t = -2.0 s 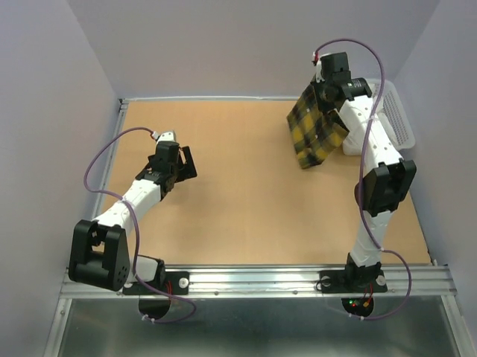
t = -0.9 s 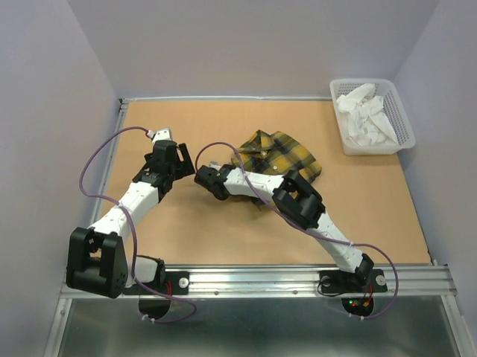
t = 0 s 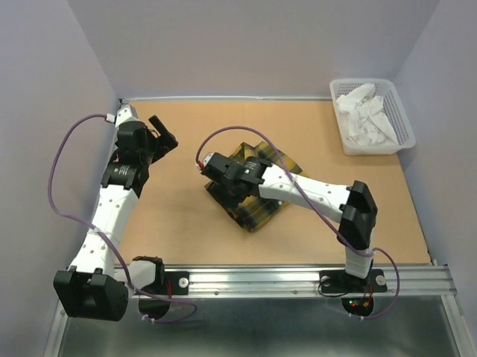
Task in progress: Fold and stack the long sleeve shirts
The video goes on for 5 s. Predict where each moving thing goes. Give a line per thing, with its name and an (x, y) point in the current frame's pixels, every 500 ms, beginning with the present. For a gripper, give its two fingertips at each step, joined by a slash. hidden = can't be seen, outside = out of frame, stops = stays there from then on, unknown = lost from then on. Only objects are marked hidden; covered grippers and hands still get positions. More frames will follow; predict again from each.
yellow plaid shirt: (256, 186) (256, 186) (256, 186) (258, 187) (259, 187) (255, 187) (251, 181) (248, 177) stops
robot's left gripper: (152, 150)/(173, 137) (203, 181)/(224, 171) (209, 190)/(226, 181) (216, 196)/(216, 196) (218, 196)/(218, 196) (214, 197)/(214, 197) (200, 171)/(208, 165) (207, 159)/(223, 150) (230, 169)/(243, 161) (214, 181)/(225, 171) (211, 181)/(223, 173)
robot's right gripper: (234, 200)/(245, 186) (253, 193)/(265, 186) (240, 200)/(247, 196) (236, 216)/(243, 212) (240, 222)/(244, 219) (235, 233)/(235, 233) (233, 202)/(245, 195) (271, 151)/(286, 152) (275, 160)/(284, 164) (276, 178)/(283, 183) (253, 131)/(260, 135)

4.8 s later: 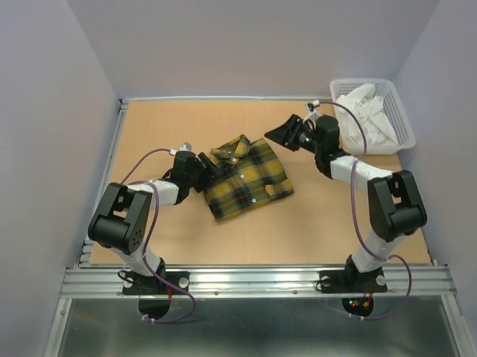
yellow plaid shirt: (247, 178) (246, 178) (240, 178) (240, 178) (260, 184) (291, 191) (299, 202) (299, 202) (309, 201) (351, 202) (373, 204)
robot's left gripper: (211, 181)/(223, 172) (208, 181)/(219, 172) (194, 171)/(211, 161) (187, 195)/(206, 185) (202, 182)/(207, 180) (253, 197)/(253, 197) (233, 189)/(253, 187) (173, 177)/(193, 168) (171, 182)/(190, 174) (169, 177)/(187, 168) (169, 176)/(187, 168)
robot's right gripper: (264, 135)/(271, 139) (252, 148)/(259, 153) (268, 143)/(278, 148) (281, 174)/(295, 178) (285, 175)/(300, 177) (286, 168)/(303, 170) (269, 188)/(287, 184) (251, 198)/(269, 194) (268, 195)/(268, 195) (321, 194)/(321, 194) (344, 192)/(344, 192)

